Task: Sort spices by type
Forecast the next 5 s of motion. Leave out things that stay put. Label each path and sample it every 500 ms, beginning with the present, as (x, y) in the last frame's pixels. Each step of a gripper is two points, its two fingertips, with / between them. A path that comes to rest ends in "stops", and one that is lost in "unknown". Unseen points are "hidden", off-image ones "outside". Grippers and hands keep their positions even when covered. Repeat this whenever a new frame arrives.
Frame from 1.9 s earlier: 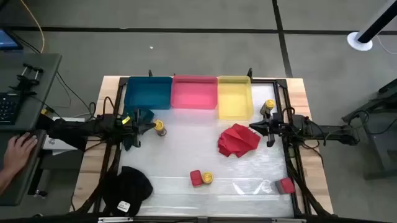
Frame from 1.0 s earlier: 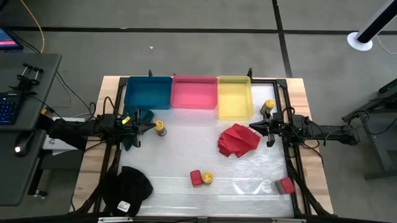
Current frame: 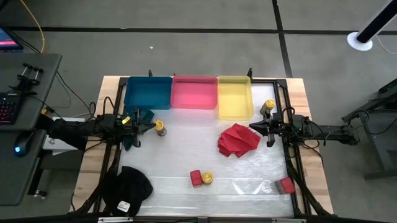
robot's left gripper: (156, 125)/(156, 125) (156, 125)/(156, 125) (156, 125)/(156, 125) (156, 125)/(156, 125) (156, 125)/(156, 125) (156, 125)/(156, 125) (156, 125)/(156, 125) (134, 103)/(134, 103) (142, 91)/(142, 91) (153, 106)/(156, 115) (160, 116)/(157, 128)

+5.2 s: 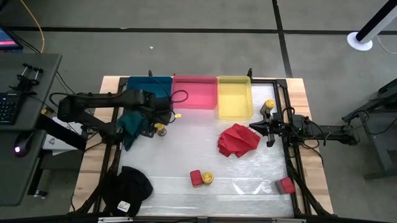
yellow-capped spice jar: (160, 128) (160, 128) (160, 128) (160, 128) hidden hidden hidden (139, 79) (139, 81) (140, 83) (140, 85)
robot's left gripper: (161, 117)/(157, 129) (162, 119)/(157, 130) (163, 121)/(158, 132) (165, 122)/(162, 129) (150, 73)/(152, 80) (132, 76)/(139, 79) (134, 69)/(141, 71) (133, 77)/(141, 77) (133, 81)/(141, 82) stops

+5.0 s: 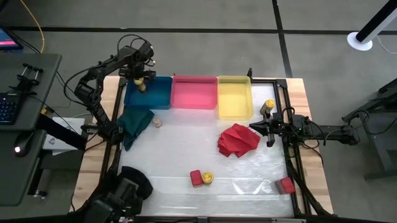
robot's left gripper: (134, 80)/(143, 81) (133, 76)/(142, 78) (150, 58)/(159, 60) (205, 107)/(206, 115) (209, 130)/(208, 140) (211, 144)/(210, 152) (201, 147)/(197, 158) (212, 173)/(211, 175) (213, 177)/(213, 177) (208, 179)/(208, 179) (209, 179)/(209, 179)
robot's right gripper: (249, 125)/(249, 125) (249, 125)/(249, 125) (249, 125)/(249, 125) (249, 125)/(249, 125) (259, 107)/(259, 107) (269, 111)/(269, 111) (229, 156)/(229, 156) (246, 157)/(246, 157) (249, 156)/(249, 156) stops

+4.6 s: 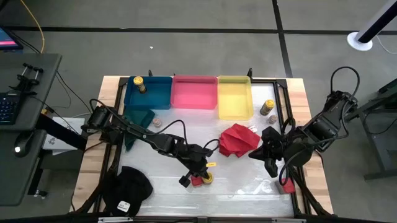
yellow-capped spice jar: (208, 178) (209, 176) (210, 173) (205, 147) (182, 138) (171, 133) (171, 133) (171, 133) (171, 133) (172, 132) (157, 90)
robot's left gripper: (209, 179)/(209, 179) (209, 180)/(209, 180) (211, 172)/(211, 172) (204, 146)/(204, 146) (180, 136)/(180, 136) (168, 126)/(168, 126) (167, 126)/(166, 128) (168, 123)/(168, 135) (172, 123)/(170, 135) (172, 127)/(171, 136) (156, 85)/(159, 92)

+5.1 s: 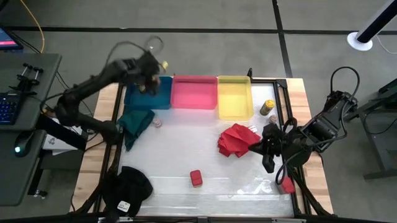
robot's left gripper: (149, 77)/(154, 83) (144, 84)/(151, 86) (146, 82)/(154, 83) (146, 82)/(155, 83) (150, 63)/(159, 64) (183, 86)/(188, 90) (187, 140)/(187, 140) (185, 140)/(185, 140) (184, 140)/(184, 140) (184, 140)/(184, 140) (185, 137)/(185, 137)
robot's right gripper: (249, 148)/(249, 148) (248, 147)/(248, 147) (246, 150)/(246, 150) (243, 158)/(243, 158) (241, 148)/(241, 148) (258, 107)/(258, 107) (274, 108)/(274, 108) (271, 99)/(271, 99) (270, 101)/(270, 101) (264, 104)/(264, 104) (266, 108)/(266, 108)

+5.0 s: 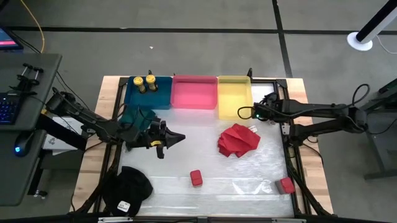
yellow-capped spice jar: hidden (267, 111) (267, 111) (267, 111) (265, 106) (259, 94) (235, 83) (213, 81) (207, 84) (206, 86) (206, 88)
robot's left gripper: (185, 137)/(185, 137) (185, 139)/(185, 139) (184, 151)/(184, 151) (189, 131)/(189, 131) (191, 117)/(191, 117) (191, 118)/(191, 119) (194, 91)/(196, 103) (201, 84)/(203, 96) (200, 78)/(202, 90) (208, 84)/(208, 94) (208, 80)/(210, 90)
robot's right gripper: (266, 108)/(266, 108) (268, 106)/(269, 106) (265, 100)/(276, 104) (266, 100)/(277, 104) (263, 104)/(273, 107) (261, 93)/(267, 96) (233, 65)/(237, 69) (211, 69)/(212, 73) (209, 70)/(210, 74) stops

